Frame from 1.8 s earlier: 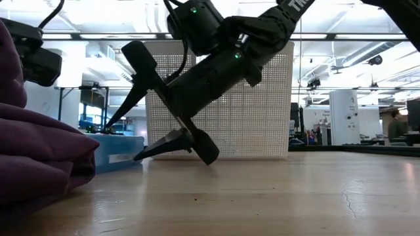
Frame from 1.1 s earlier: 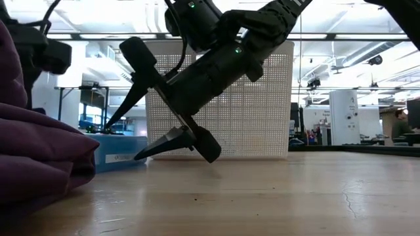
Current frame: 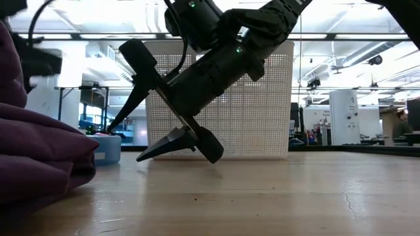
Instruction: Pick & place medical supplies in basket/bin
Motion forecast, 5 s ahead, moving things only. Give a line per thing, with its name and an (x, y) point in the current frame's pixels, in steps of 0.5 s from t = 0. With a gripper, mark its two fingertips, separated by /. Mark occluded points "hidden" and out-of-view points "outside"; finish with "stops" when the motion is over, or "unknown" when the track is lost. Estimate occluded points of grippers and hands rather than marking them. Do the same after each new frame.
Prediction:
blue first aid kit: (72, 151) (91, 153) (98, 130) (102, 112) (108, 105) (112, 107) (114, 109) (110, 107) (103, 105) (97, 103) (93, 101)
white mesh basket: (218, 100) (218, 100) (218, 100) (218, 100) (218, 100) (218, 100) (217, 95) (209, 91) (197, 91) (189, 93) (184, 96)
robot's left gripper: (6, 130)/(7, 130) (20, 160)/(20, 160) (77, 124)/(77, 124) (106, 71)/(106, 71) (115, 57)/(115, 57) (136, 54)/(136, 54) (135, 59)/(135, 58) (137, 58)/(137, 58) (133, 64)/(133, 64) (127, 64)/(127, 64) (123, 60)/(123, 60)
robot's right gripper: (109, 133)/(134, 160) (105, 133)/(132, 162) (110, 142)/(140, 171) (117, 150)/(149, 177) (142, 149)/(174, 171) (158, 144)/(188, 162) (171, 108)/(195, 124) (185, 69)/(192, 80) (162, 67)/(168, 75) (156, 52)/(155, 56) (161, 83)/(150, 74)

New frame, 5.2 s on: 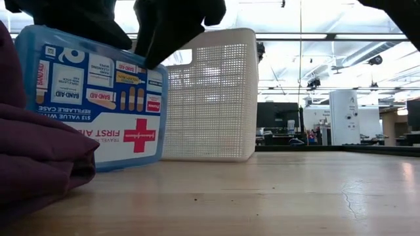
blue first aid kit: (91, 100) (89, 100) (97, 99) (136, 58) (185, 21) (190, 92) hidden hidden hidden hidden hidden
white mesh basket: (182, 96) (182, 96) (182, 96) (182, 96) (182, 96) (182, 96) (184, 96) (188, 96) (208, 97) (230, 98) (230, 98)
robot's left gripper: (122, 58)/(122, 57) (118, 53)/(118, 53) (108, 25)/(108, 25) outside outside outside (85, 44)/(87, 40) (113, 68)/(113, 68) (148, 94)/(148, 94) (94, 95)/(97, 96) (64, 121)/(69, 125)
robot's right gripper: (148, 70)/(137, 65) (140, 80)/(127, 74) (139, 77)/(132, 77) outside (194, 1)/(203, 4) (197, 59)/(209, 64) (216, 42)/(228, 45) (228, 25)/(228, 25) (233, 2)/(233, 3) (237, 6)/(237, 6) (247, 21)/(247, 21)

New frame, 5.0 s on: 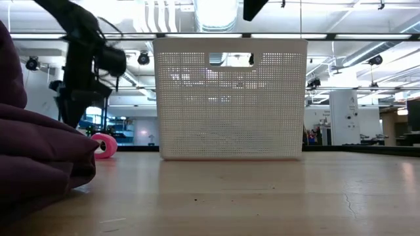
pink tape roll: (102, 146) (102, 146) (102, 146) (102, 146) (102, 146) (102, 146) (102, 146) (102, 146) (107, 145) (121, 144) (137, 145)
red medical item: hidden hidden hidden hidden hidden hidden hidden hidden hidden (119, 123) (183, 80)
robot's left gripper: (64, 121)/(69, 125) (47, 140)/(46, 144) (66, 152)/(66, 154) (124, 79)/(125, 78) (196, 50)/(199, 46) (167, 41)/(171, 36) (73, 83)/(80, 77) (58, 131)/(58, 132) (57, 153)/(57, 158) (109, 101)/(110, 100) (197, 29)/(199, 26)
robot's right gripper: (247, 21)/(247, 21) (272, 18)/(273, 18) (267, 14)/(267, 14) (267, 12)/(267, 12) (271, 6)/(272, 7) (283, 3)/(283, 3) (282, 5)/(282, 5) (284, 6)/(284, 6) (285, 6)/(286, 6) (286, 7)/(286, 7) (286, 2)/(286, 2)

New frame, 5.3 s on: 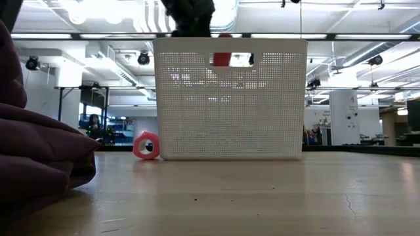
pink tape roll: (147, 146) (147, 146) (147, 146) (147, 146) (146, 145) (146, 145) (156, 134) (187, 84) (217, 33) hidden hidden
red medical item: (222, 54) (230, 83) (238, 111) (247, 139) stops
robot's left gripper: (210, 57)/(217, 52) (143, 25)/(145, 16) (119, 90)/(124, 87) (124, 128)/(131, 136) (123, 134)/(134, 142) (132, 140)/(142, 145) (140, 142)/(141, 143) (129, 21)/(130, 20) (208, 38)/(210, 35) (175, 4)/outside outside
robot's right gripper: (292, 2)/(292, 3) (295, 7)/(296, 7) (294, 7)/(294, 7) (295, 10)/(295, 10) (297, 11)/(297, 11) (298, 11)/(298, 11) (299, 12)/(299, 12) (296, 12)/(296, 12) (296, 16)/(296, 16) (289, 9)/(289, 9) outside

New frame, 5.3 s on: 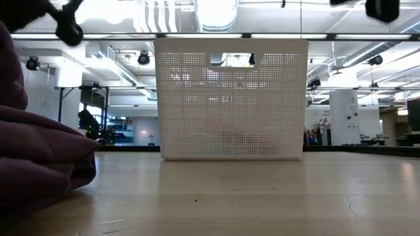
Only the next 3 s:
robot's left gripper: outside (99, 4)/outside (102, 32)/(86, 7) (111, 55)/(99, 33) (113, 70)/(103, 50) (113, 84)/(105, 65) (113, 92)/(106, 74)
robot's right gripper: outside outside (340, 21)/(340, 22) (337, 53)/(337, 54) (336, 59)/(336, 59) stops

